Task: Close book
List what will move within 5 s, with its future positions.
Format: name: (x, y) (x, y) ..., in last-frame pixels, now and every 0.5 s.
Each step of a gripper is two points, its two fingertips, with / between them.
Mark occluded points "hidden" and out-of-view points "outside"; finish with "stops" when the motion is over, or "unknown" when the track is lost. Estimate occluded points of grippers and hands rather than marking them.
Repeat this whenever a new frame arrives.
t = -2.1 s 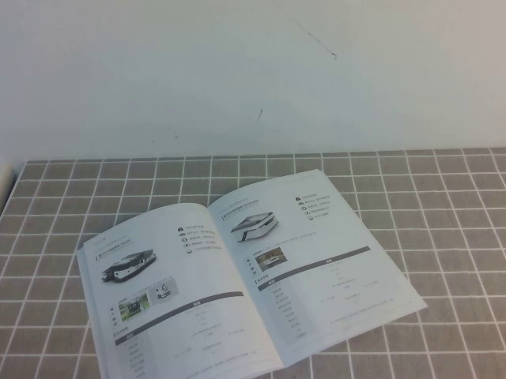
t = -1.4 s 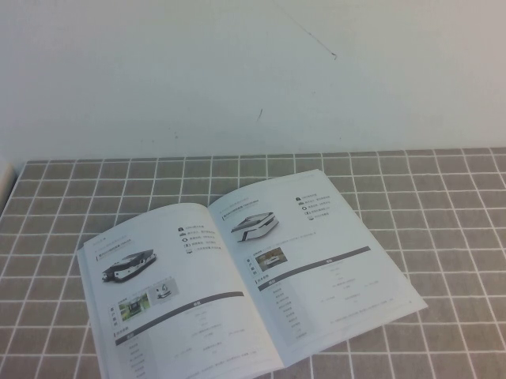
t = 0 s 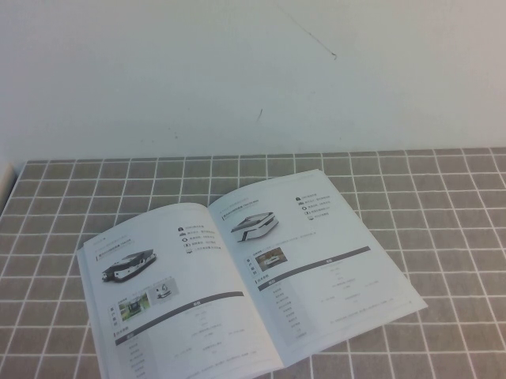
left gripper: outside outside outside outside outside outside outside outside outside (57, 336)/(62, 354) (82, 321)/(85, 334)
right gripper: outside outside outside outside outside outside outside outside (423, 250)/(429, 262) (373, 245)/(379, 256) (357, 257)/(362, 267)

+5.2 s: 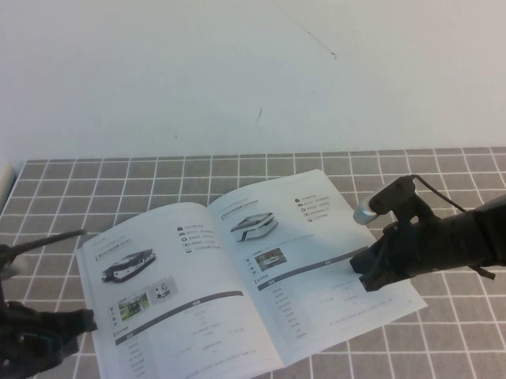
left gripper: (92, 314)/(95, 326) (96, 302)/(100, 313) (100, 311)/(104, 322) (107, 308)/(110, 319) (109, 303)/(112, 314) (111, 297)/(113, 309) (117, 292)/(119, 304) (116, 296)/(117, 309) (112, 298)/(113, 311) (123, 296)/(124, 309) (142, 293)/(143, 306)

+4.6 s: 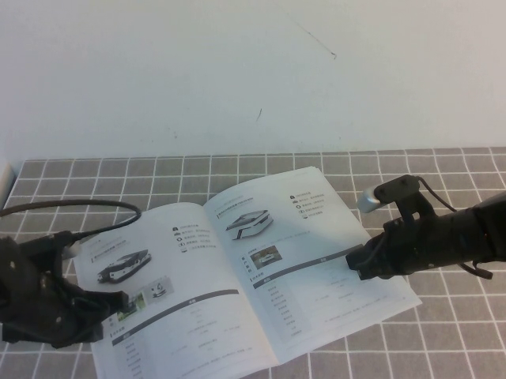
white product brochure book: (240, 283) (240, 283) (240, 283) (226, 284) stops
left gripper: (126, 295)/(126, 308) (146, 292)/(147, 306) (123, 298)/(123, 310) (124, 293)/(124, 307) (112, 292)/(112, 306) (103, 289)/(103, 303) (102, 282)/(102, 295) (104, 275)/(105, 287) (100, 267)/(100, 280) (107, 280)/(107, 293) (108, 279)/(108, 291)
right gripper: (346, 257)/(351, 268) (346, 257)/(351, 268) (346, 257)/(351, 268) (314, 273)/(319, 284) (283, 275)/(287, 286) (258, 277)/(263, 287) stops

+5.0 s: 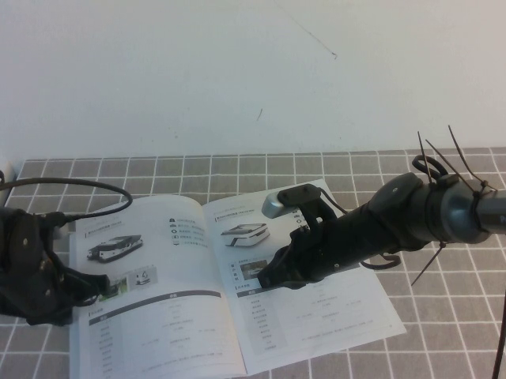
white product brochure book: (226, 283) (239, 280) (264, 273) (289, 267) (301, 273) (310, 282) (314, 285) stops
left gripper: (108, 279)/(108, 291) (134, 272)/(134, 287) (176, 238)/(177, 250) (218, 204)/(219, 214) (209, 176)/(209, 188) (187, 150)/(186, 164) (70, 156)/(66, 174) (18, 281)/(15, 296) (12, 344)/(11, 356) (16, 350)/(16, 362) (19, 353)/(20, 365)
right gripper: (258, 277)/(263, 287) (258, 277)/(263, 287) (285, 271)/(290, 283) (312, 265)/(317, 278) (312, 255)/(318, 269) (306, 244)/(313, 258) (309, 264)/(317, 277) outside outside outside outside

